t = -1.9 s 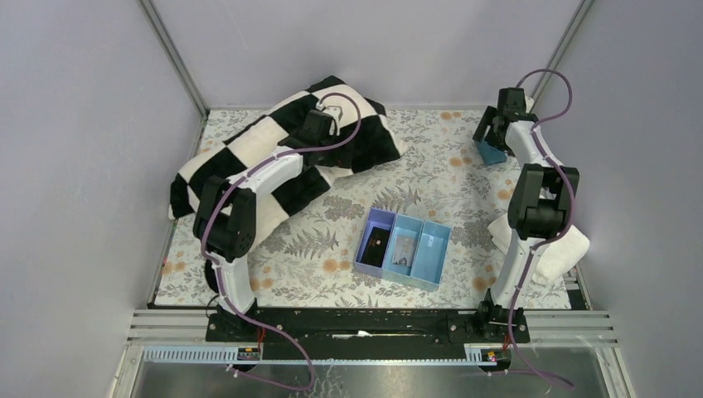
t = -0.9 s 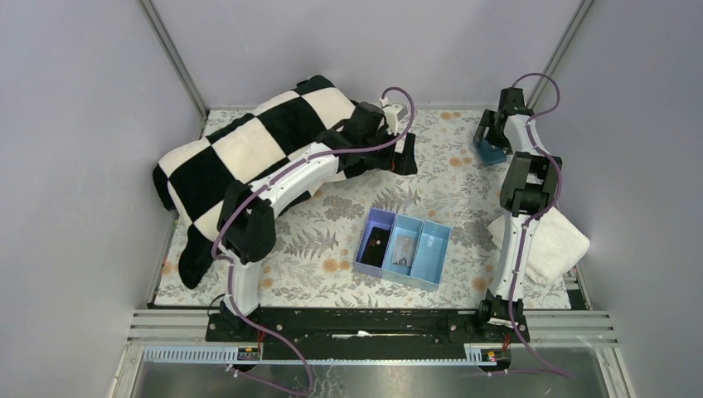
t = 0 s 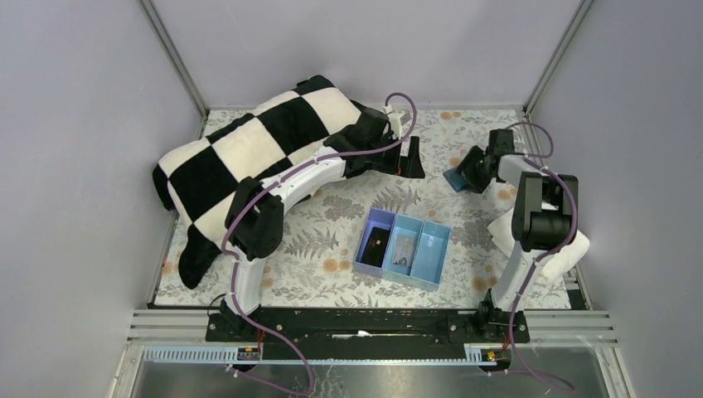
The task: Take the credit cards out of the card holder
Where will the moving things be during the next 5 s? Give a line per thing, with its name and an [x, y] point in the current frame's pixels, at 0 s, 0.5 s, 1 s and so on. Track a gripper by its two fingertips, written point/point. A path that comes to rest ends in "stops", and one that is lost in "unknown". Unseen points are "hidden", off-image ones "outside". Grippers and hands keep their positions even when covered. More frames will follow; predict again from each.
blue card holder: [459, 177] [445, 185] [447, 183] [436, 187] [428, 190] [428, 192] [428, 192] [428, 191] [426, 189] [414, 184] [422, 187]
robot's left gripper: [401, 171]/[425, 175] [399, 174]/[423, 177] [395, 165]/[420, 169] [388, 168]/[413, 175] [390, 168]/[410, 171] [403, 181]/[417, 182] [404, 184]/[418, 186] [404, 184]/[419, 186] [399, 183]/[419, 187] [376, 160]/[397, 160] [384, 169]/[404, 170]
robot's right gripper: [449, 176]/[462, 187] [426, 186]/[445, 198] [447, 154]/[470, 170] [426, 155]/[448, 169] [429, 151]/[452, 161] [430, 179]/[438, 182] [429, 184]/[436, 186] [436, 185]/[436, 185] [440, 179]/[440, 179] [425, 159]/[425, 159] [459, 177]/[459, 177]

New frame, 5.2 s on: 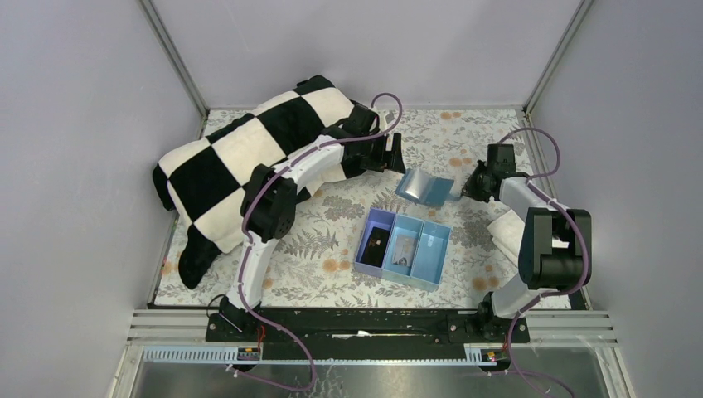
robot's left gripper: [386, 171]/[406, 172] [398, 174]/[417, 174] [400, 173]/[419, 171] [402, 178]/[419, 175] [403, 185]/[420, 182] [416, 188]/[431, 185] [431, 188]/[443, 184] [406, 170]/[420, 166] [398, 171]/[411, 168] [399, 178]/[409, 177] [404, 176]/[414, 175]
robot's right gripper: [464, 192]/[464, 192] [462, 170]/[476, 180] [427, 176]/[432, 179] [444, 193]/[447, 195] [445, 195]/[448, 197] [440, 191]/[444, 193] [447, 196]/[452, 199] [448, 174]/[454, 178] [420, 175]/[425, 178] [434, 186]/[439, 190] [429, 179]/[433, 182]

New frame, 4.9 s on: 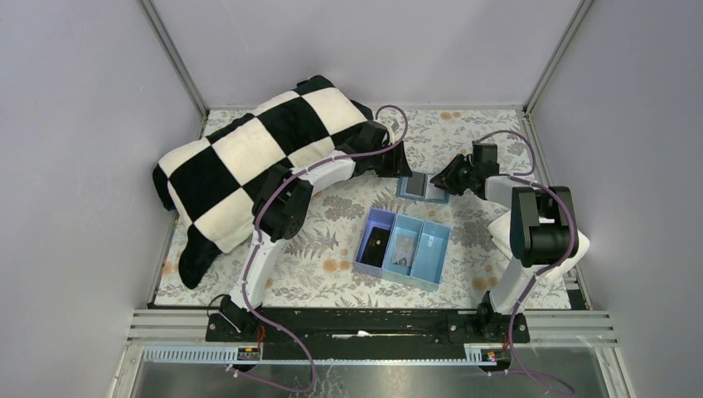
black credit card: [416, 184] [415, 184] [416, 184] [415, 183] [415, 181] [416, 180] [423, 182] [431, 189] [440, 178] [429, 183] [389, 215]
robot's left gripper: [403, 176]/[413, 175] [406, 179]/[416, 179] [404, 184]/[412, 184] [405, 182]/[405, 182] [405, 182]/[405, 182] [403, 184]/[403, 184] [401, 185]/[401, 185] [401, 186]/[401, 186] [396, 188]/[397, 187] [384, 173]/[397, 173] [378, 148]/[394, 147]
robot's right gripper: [431, 179]/[435, 183] [423, 186]/[427, 189] [423, 185]/[425, 188] [422, 185]/[423, 186] [420, 183]/[423, 186] [424, 182]/[424, 182] [429, 182]/[429, 182] [439, 191]/[439, 191] [447, 178]/[447, 178] [437, 183]/[437, 183] [393, 222]/[393, 222]

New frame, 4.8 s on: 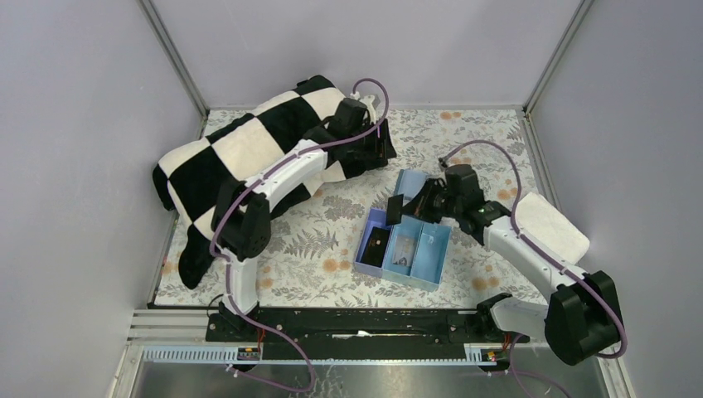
black credit card: [394, 209] [378, 229] [376, 241] stops
robot's left gripper: [381, 155]/[396, 155] [372, 143]/[389, 142] [373, 148]/[390, 148] [383, 161]/[399, 160] [396, 171]/[412, 170] [398, 183]/[414, 182] [400, 184]/[414, 184] [402, 184]/[415, 184] [407, 182]/[423, 184] stops
robot's right gripper: [401, 210]/[401, 210] [382, 226]/[382, 226] [384, 226]/[389, 228] [414, 182]/[419, 185] [424, 186]/[428, 188] [429, 191]/[433, 194] [434, 192]/[438, 194] [440, 191]/[442, 193] stops

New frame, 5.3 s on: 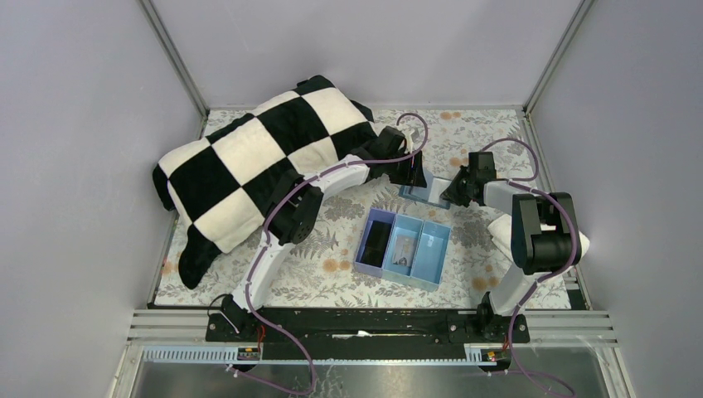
robot's left gripper: [416, 185]/[428, 186] [426, 184]/[435, 184] [429, 188]/[433, 188] [422, 188]/[423, 188] [407, 190]/[407, 190] [405, 189]/[405, 189] [405, 188]/[405, 188] [403, 188]/[406, 188] [396, 184]/[404, 183] stops
robot's right gripper: [441, 194]/[444, 196] [441, 194]/[443, 196] [448, 194]/[450, 195] [453, 185]/[457, 189] [436, 183]/[440, 187] [426, 183]/[430, 187] [422, 182]/[425, 186] stops

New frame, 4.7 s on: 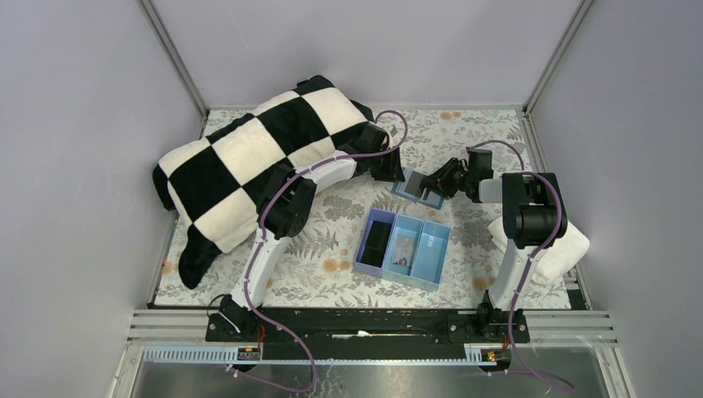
black credit card: [415, 184] [418, 185] [425, 188] [419, 194] [403, 202] [389, 220] [382, 233] [379, 236] stops
robot's left gripper: [396, 181]/[405, 181] [396, 181]/[405, 181] [393, 182]/[402, 182] [390, 175]/[399, 175] [376, 153]/[386, 153] [340, 151]/[353, 149] [332, 156]/[345, 154] [327, 154]/[340, 153] [339, 157]/[353, 156] [402, 169]/[414, 169] [419, 182]/[430, 180]
robot's right gripper: [422, 180]/[425, 184] [424, 184]/[424, 184] [434, 186]/[434, 186] [451, 183]/[451, 183] [425, 182]/[425, 182] [388, 209]/[388, 209] [384, 224]/[384, 224] [377, 223]/[384, 224] [378, 204]/[389, 206] [437, 183]/[443, 188] [439, 193]/[444, 197]

